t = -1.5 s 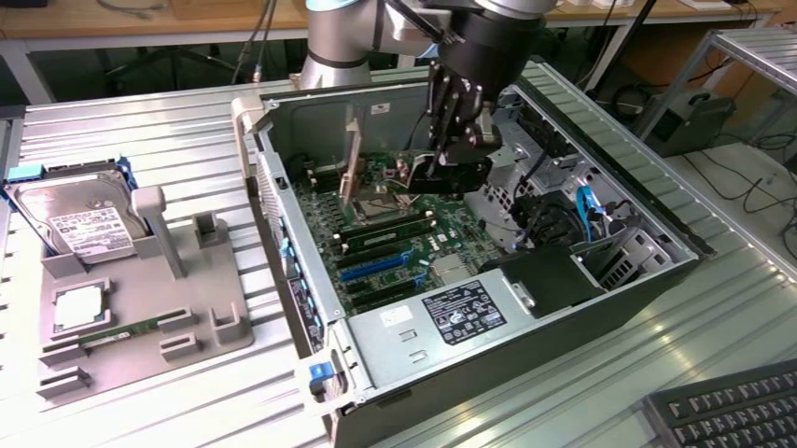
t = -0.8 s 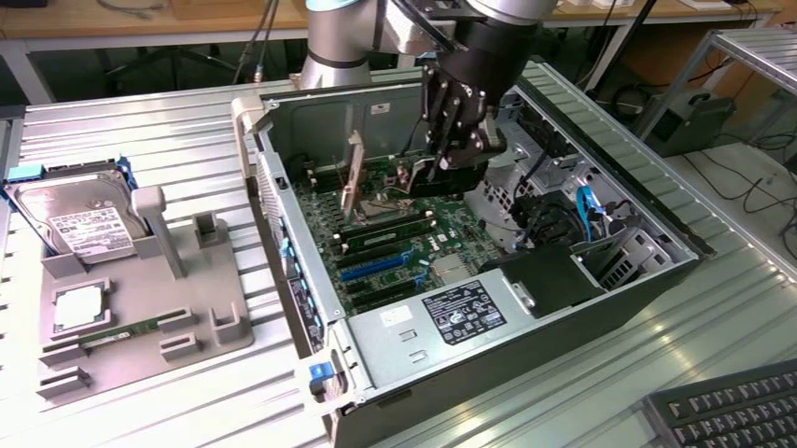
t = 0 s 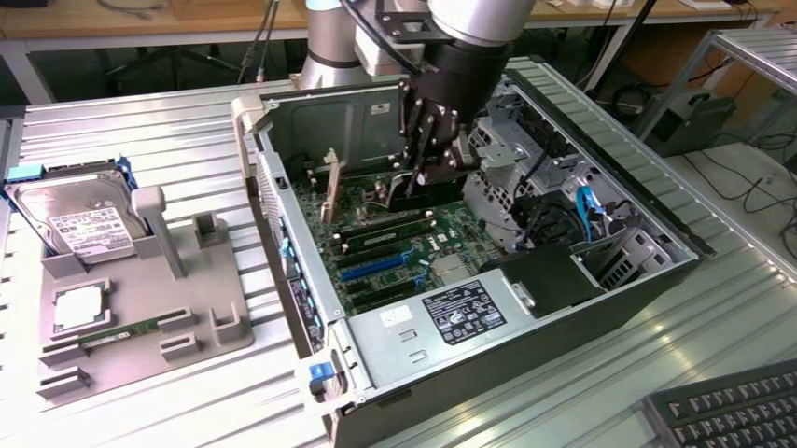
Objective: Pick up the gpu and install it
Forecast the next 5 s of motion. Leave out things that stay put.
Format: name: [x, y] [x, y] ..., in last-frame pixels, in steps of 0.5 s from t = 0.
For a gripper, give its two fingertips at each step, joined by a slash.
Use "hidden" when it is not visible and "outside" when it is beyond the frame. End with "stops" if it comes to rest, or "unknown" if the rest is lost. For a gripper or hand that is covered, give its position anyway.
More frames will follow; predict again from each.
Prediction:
graphics card with metal bracket: [398, 194] [394, 202] [390, 210] [387, 217] [385, 221] [383, 226] [381, 231] [379, 235] [377, 239] stops
gripper: [408, 183]/[414, 194] [405, 194]/[411, 206] [402, 203]/[407, 214] [400, 208]/[406, 219] [398, 212]/[404, 223] [394, 216]/[400, 227] [393, 220]/[398, 231] [390, 226]/[396, 237] [389, 231]/[394, 242] stops

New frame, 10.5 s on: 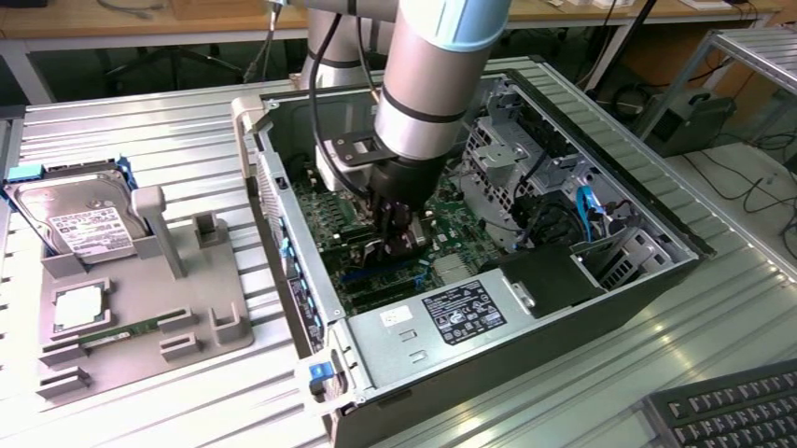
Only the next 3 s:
gripper: [377, 248]/[382, 259] [380, 236]/[382, 240] [381, 237]/[381, 238] [378, 236]/[379, 236] [376, 239]/[376, 239] stops

